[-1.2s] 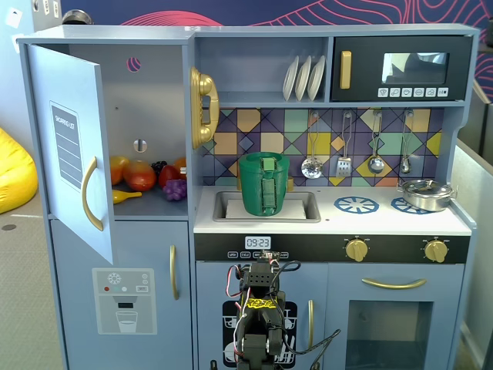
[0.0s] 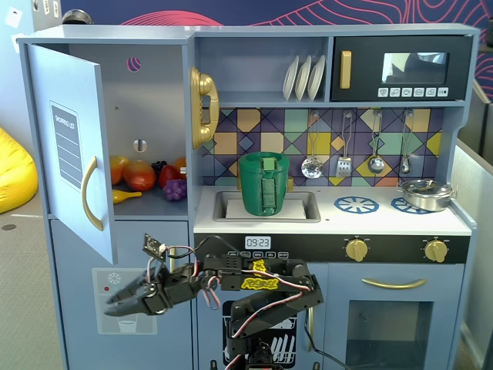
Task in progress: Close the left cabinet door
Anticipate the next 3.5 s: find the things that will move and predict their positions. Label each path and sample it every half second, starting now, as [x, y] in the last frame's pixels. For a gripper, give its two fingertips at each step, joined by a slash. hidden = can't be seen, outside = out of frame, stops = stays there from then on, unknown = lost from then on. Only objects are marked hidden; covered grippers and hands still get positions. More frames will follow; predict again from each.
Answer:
blue cabinet door with shopping list: [72, 145] [72, 145] [75, 145] [93, 138] [110, 132] stops
black robot gripper: [105, 313]/[106, 302] [62, 301]/[63, 290] [43, 274]/[47, 262] [85, 242]/[91, 231] [141, 224]/[148, 214] [202, 264]/[205, 254] [262, 304]/[262, 294] [262, 308]/[262, 299]

